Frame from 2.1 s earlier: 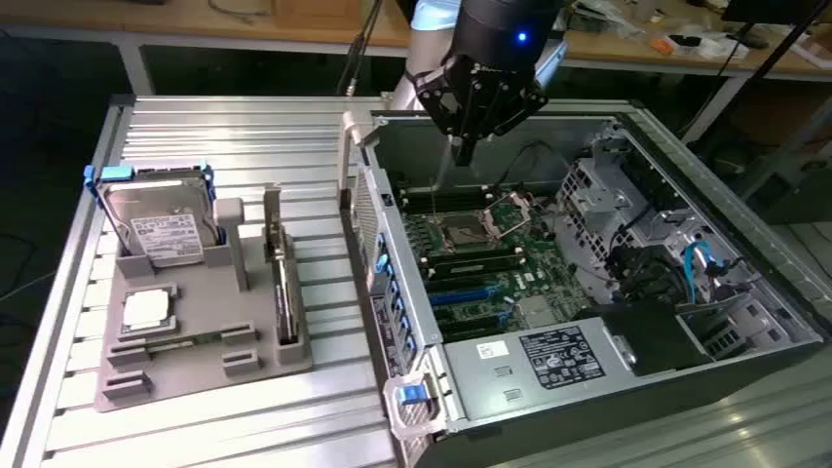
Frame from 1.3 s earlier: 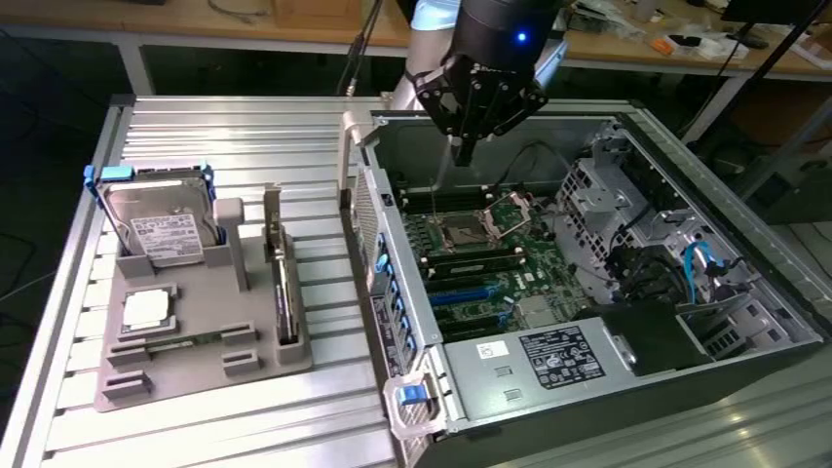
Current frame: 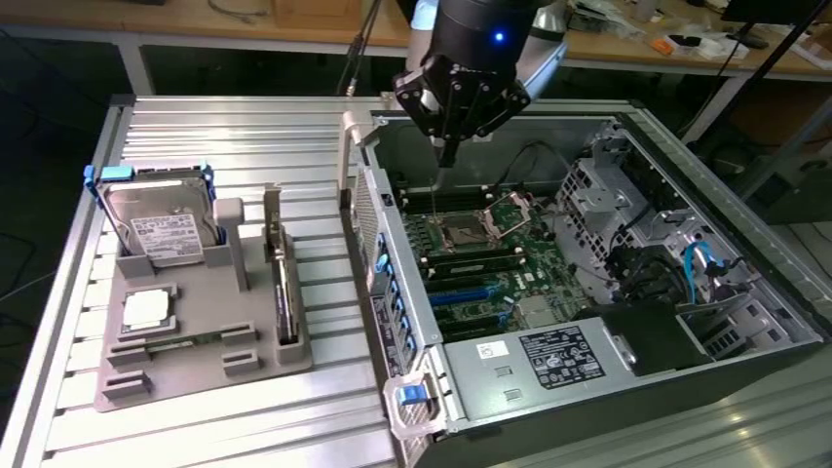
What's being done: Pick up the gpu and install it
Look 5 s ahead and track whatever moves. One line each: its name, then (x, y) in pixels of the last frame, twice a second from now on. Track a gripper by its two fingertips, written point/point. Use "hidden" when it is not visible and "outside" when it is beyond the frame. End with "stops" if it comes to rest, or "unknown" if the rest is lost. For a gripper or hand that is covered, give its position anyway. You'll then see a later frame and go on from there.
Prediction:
gripper: (445, 161)/(444, 161) (431, 162)/(431, 162) (419, 163)/(418, 163) (408, 165)/(408, 165) (395, 166)/(395, 166) (381, 168)/(381, 168) (366, 170)/(365, 170) (347, 172)/(346, 172) (328, 174)/(327, 174) (310, 176)/(310, 176) (293, 178)/(292, 178)

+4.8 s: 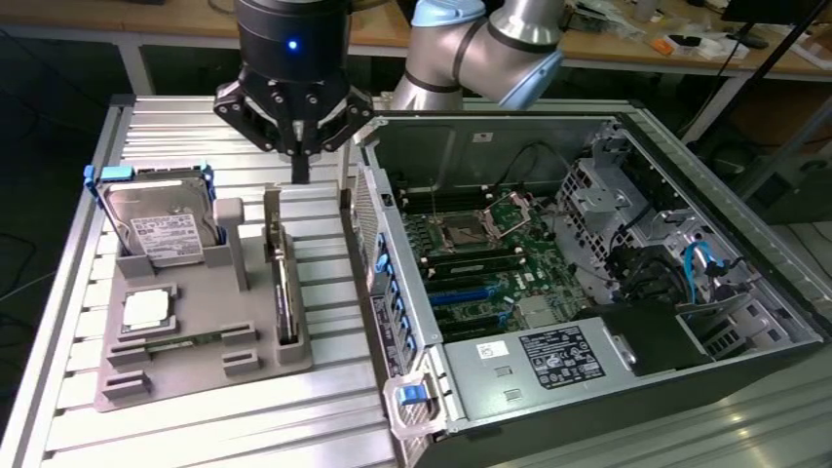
gripper: (300, 178)/(299, 178) (281, 180)/(280, 180) (262, 183)/(261, 183) (250, 184)/(249, 184) (250, 184)/(249, 184) (250, 184)/(249, 184) (253, 184)/(246, 184) (264, 184)/(235, 184) (273, 182)/(223, 183) (272, 181)/(222, 185) (270, 184)/(220, 189)

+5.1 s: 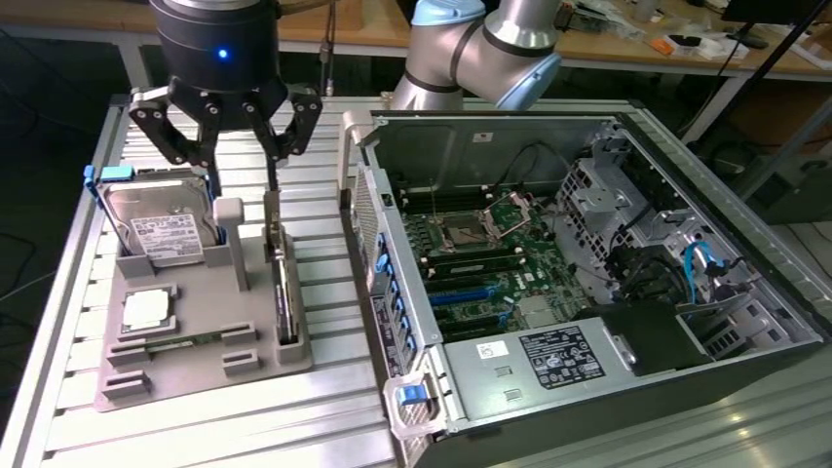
gripper: (270, 186)/(220, 191) (271, 198)/(221, 203) (279, 203)/(230, 209) (282, 211)/(234, 217) (284, 218)/(237, 224) (285, 226)/(239, 232) (287, 234)/(241, 241) (288, 242)/(243, 249) (289, 250)/(245, 257) (291, 258)/(247, 265) (299, 263)/(255, 270)

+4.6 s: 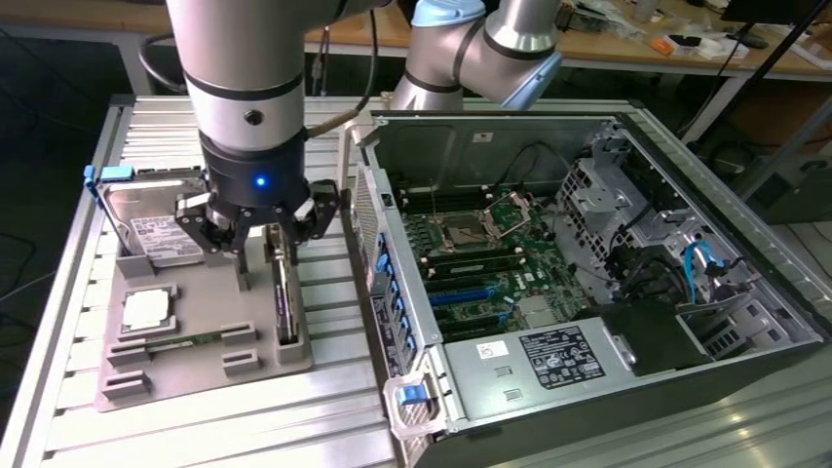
gripper: (291, 260)/(247, 267) (300, 264)/(257, 271) (301, 269)/(258, 276) (301, 275)/(259, 282) (302, 280)/(260, 287) (302, 283)/(261, 289) (302, 284)/(261, 289) (302, 284)/(261, 289) (301, 284)/(261, 289) (293, 286)/(270, 289) (290, 287)/(274, 289)

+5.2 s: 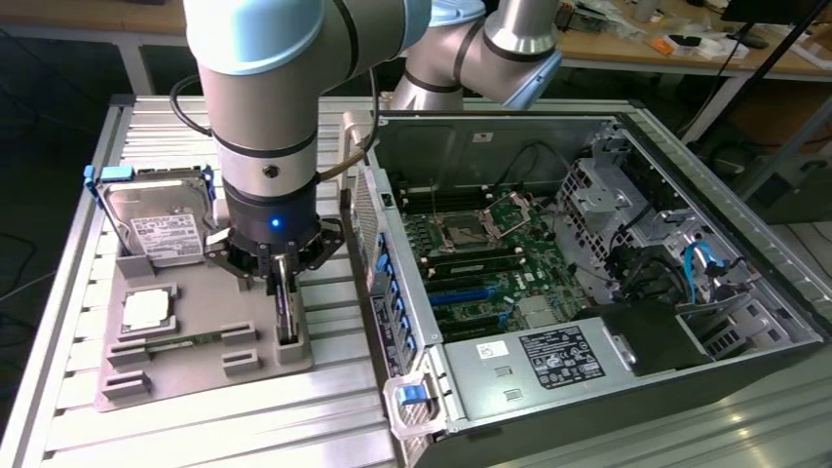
graphics card: (282, 273) (282, 272) (282, 269) (280, 261) (279, 252) (278, 242) (276, 231) (274, 218) (273, 202) (272, 190) (270, 174)
gripper: (290, 287)/(274, 289) (290, 287)/(274, 289) (289, 282)/(273, 285) (288, 271)/(272, 273) (287, 261)/(270, 263) (286, 250)/(269, 252) (285, 236)/(267, 238) (284, 219)/(265, 220) (283, 202)/(263, 204) (282, 186)/(261, 187) (280, 169)/(258, 171)

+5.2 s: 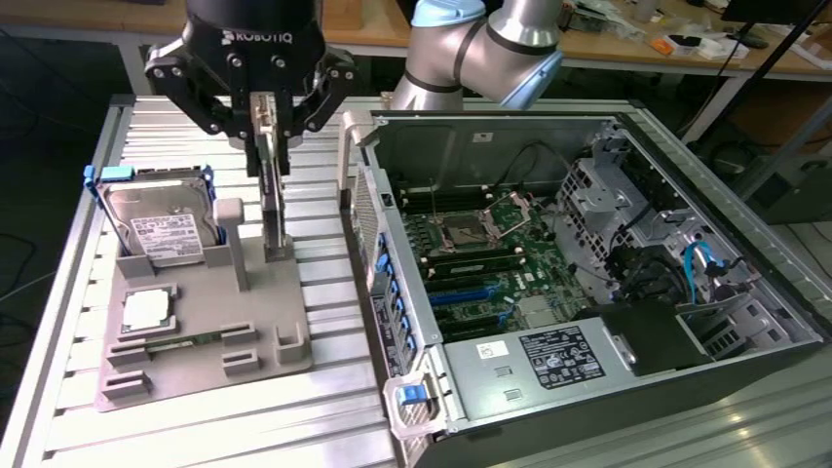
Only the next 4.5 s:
graphics card: (269, 168) (273, 160) (278, 154) (280, 152) (286, 153) (315, 157) (342, 160) (367, 163) (393, 165) (419, 165)
gripper: (280, 163)/(258, 164) (285, 158)/(262, 158) (289, 153)/(267, 154) (291, 153)/(268, 153) (294, 152)/(272, 153) (314, 153)/(292, 153) (353, 154)/(332, 154) (380, 154)/(361, 155) (405, 154)/(387, 155) (433, 154)/(415, 155)

